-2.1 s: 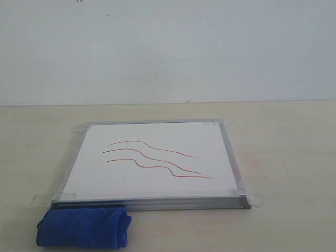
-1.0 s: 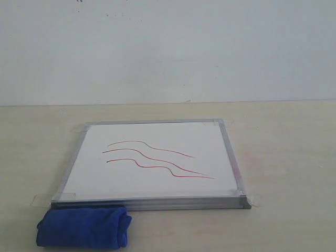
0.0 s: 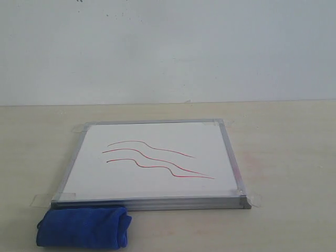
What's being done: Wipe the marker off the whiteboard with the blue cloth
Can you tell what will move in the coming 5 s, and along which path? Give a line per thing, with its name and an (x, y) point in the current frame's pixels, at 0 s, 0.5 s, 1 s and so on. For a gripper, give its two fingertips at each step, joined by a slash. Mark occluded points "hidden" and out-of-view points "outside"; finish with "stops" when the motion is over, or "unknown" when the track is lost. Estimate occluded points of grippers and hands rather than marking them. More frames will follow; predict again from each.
rolled blue cloth: (83, 228) (83, 228) (83, 228) (83, 228) (83, 228) (83, 228) (83, 228) (83, 228) (82, 223) (84, 188) (97, 115)
robot's right gripper: outside (295, 89)/(295, 89) (160, 160)/(160, 160) (96, 209)/(96, 209) (68, 238)/(76, 210) (68, 247)/(77, 217) (64, 245)/(76, 213) outside/(86, 214) (72, 239)/(82, 219) (72, 196)/(76, 186) (87, 117)/(94, 111)

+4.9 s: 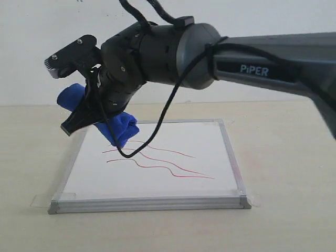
rolled blue cloth: (98, 114) (93, 117) (97, 152) (130, 147) (101, 148) (115, 141) (103, 141) (100, 144) (115, 143) (120, 144) (104, 143)
robot's right gripper: (92, 116)/(99, 110) (86, 116)/(94, 112) (89, 154)/(96, 150) (124, 150)/(130, 146) (88, 148)/(95, 145) (116, 140)/(123, 137) (89, 143)/(95, 139) (95, 146)/(101, 142) (100, 147)/(105, 142) (116, 144)/(121, 138) (94, 142)/(99, 137)

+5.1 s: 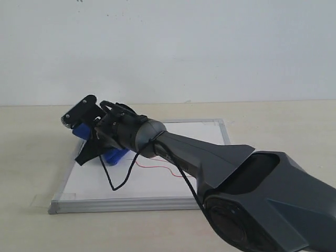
rolled blue cloth: (101, 143) (116, 139) (114, 141) (132, 142) (130, 142) (145, 148) (136, 156) (128, 163) (125, 165) (136, 160) (149, 156)
robot's right gripper: (99, 144)/(104, 139) (115, 139)/(121, 135) (114, 142)/(119, 137) (140, 145)/(144, 139) (118, 145)/(123, 140) (149, 151)/(152, 145) (120, 173)/(122, 166) (161, 148)/(165, 142) (108, 180)/(113, 174) (159, 153)/(163, 148) (127, 166)/(132, 160)

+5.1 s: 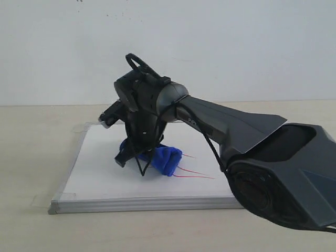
rolled blue cloth: (151, 156) (183, 156) (133, 175) (161, 167) (182, 156) (172, 154) (157, 162) (167, 167) (192, 165) (201, 165) (186, 175)
robot's right gripper: (144, 158)/(149, 153) (175, 158)/(179, 153) (124, 178)/(130, 174) (186, 154)/(191, 149) (146, 164)/(151, 159) (183, 142)/(188, 137) (118, 176)/(124, 172) (198, 151)/(203, 145) (153, 179)/(159, 175) (199, 169)/(204, 164) (171, 189)/(175, 182)

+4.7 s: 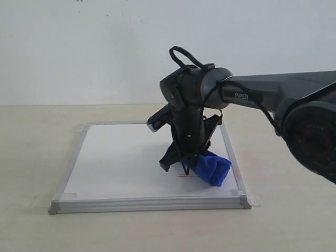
rolled blue cloth: (204, 165) (174, 181) (193, 178) (234, 175) (233, 166) (231, 157) (170, 167) (207, 151) (250, 139) (251, 144) (251, 153)
robot's right gripper: (190, 173)/(196, 168) (166, 193)/(170, 186) (185, 186)/(189, 180) (229, 183)/(235, 179) (154, 181)/(160, 175) (217, 160)/(222, 154) (139, 178)/(145, 174) (206, 140)/(213, 138) (245, 139)/(254, 139) (241, 142)/(249, 142) (242, 151)/(250, 151)

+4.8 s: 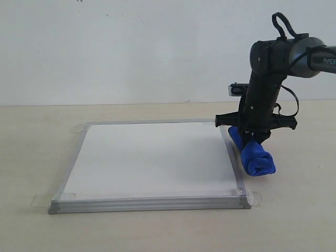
robot's right gripper: (241, 149)/(249, 149) (242, 151)/(250, 151) (235, 150)/(257, 151) (237, 149)/(260, 150) (248, 141)/(249, 141) (247, 155)/(247, 155) (264, 110)/(264, 110) (325, 160)/(326, 160) outside outside outside

